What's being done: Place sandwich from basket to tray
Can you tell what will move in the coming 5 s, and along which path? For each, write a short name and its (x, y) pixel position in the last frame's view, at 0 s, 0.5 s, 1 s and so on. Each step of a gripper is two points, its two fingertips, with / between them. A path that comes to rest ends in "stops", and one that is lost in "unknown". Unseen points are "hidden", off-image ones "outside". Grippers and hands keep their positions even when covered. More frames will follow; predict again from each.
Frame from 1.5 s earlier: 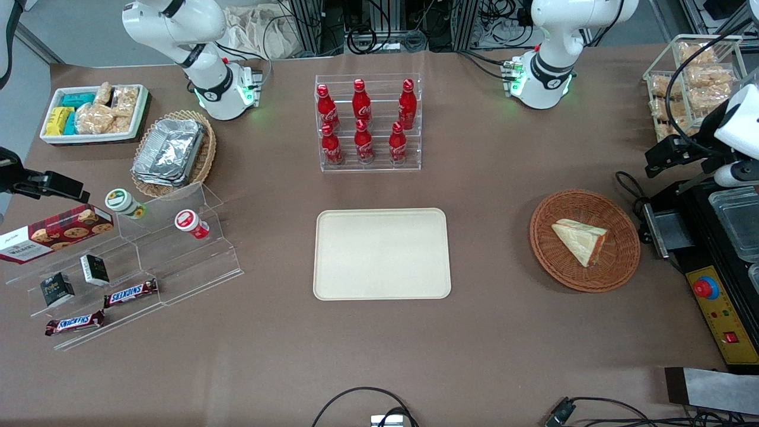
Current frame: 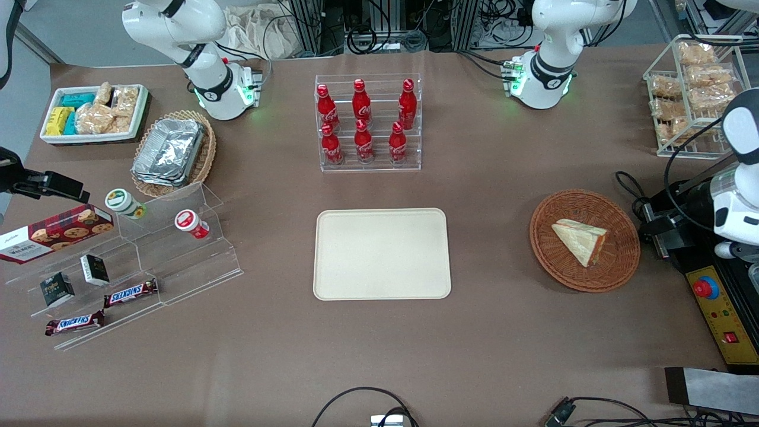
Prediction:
triangular sandwich: (580, 241) (580, 241) (580, 241) (580, 241) (580, 241) (578, 241) (577, 241) (576, 237) (574, 231) (551, 232) (519, 228)
gripper: (646, 229)/(678, 212) (620, 241)/(645, 222) (591, 241)/(616, 223) (582, 246)/(606, 228) (578, 249)/(602, 232) (576, 249)/(598, 234) (580, 245)/(589, 240) (587, 240)/(595, 236) (585, 231)/(591, 229) (559, 234)/(565, 232) (522, 226)/(528, 225)

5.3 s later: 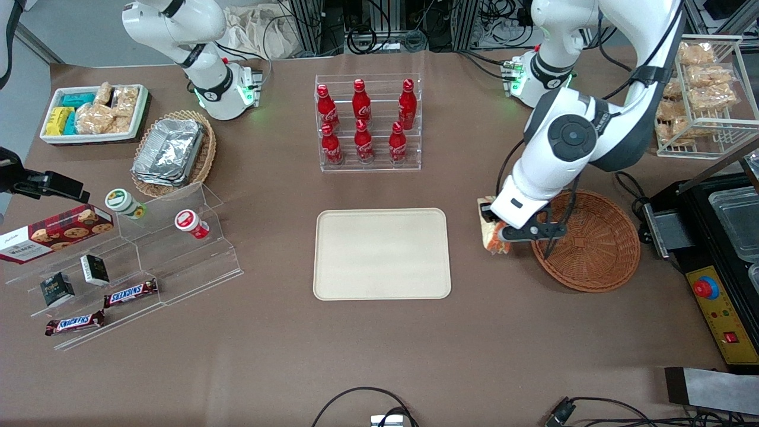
triangular sandwich: (493, 225) (463, 232) (445, 236) hidden hidden hidden hidden (425, 242) stops
gripper: (496, 224)/(503, 223) (459, 224)/(465, 223) (439, 232)/(445, 231) (429, 237)/(435, 237) (425, 239)/(431, 239) (421, 243)/(427, 243) (415, 245)/(432, 244) (415, 261)/(448, 256) (452, 282)/(487, 272) (482, 289)/(517, 273) (504, 291)/(540, 275)

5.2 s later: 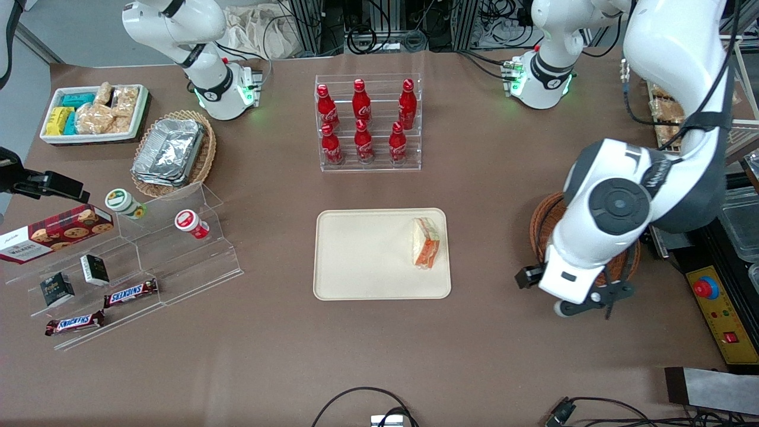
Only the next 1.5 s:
gripper: (529, 284)/(568, 270) (586, 264)/(629, 257) (640, 216)/(690, 215) (654, 166)/(709, 164)

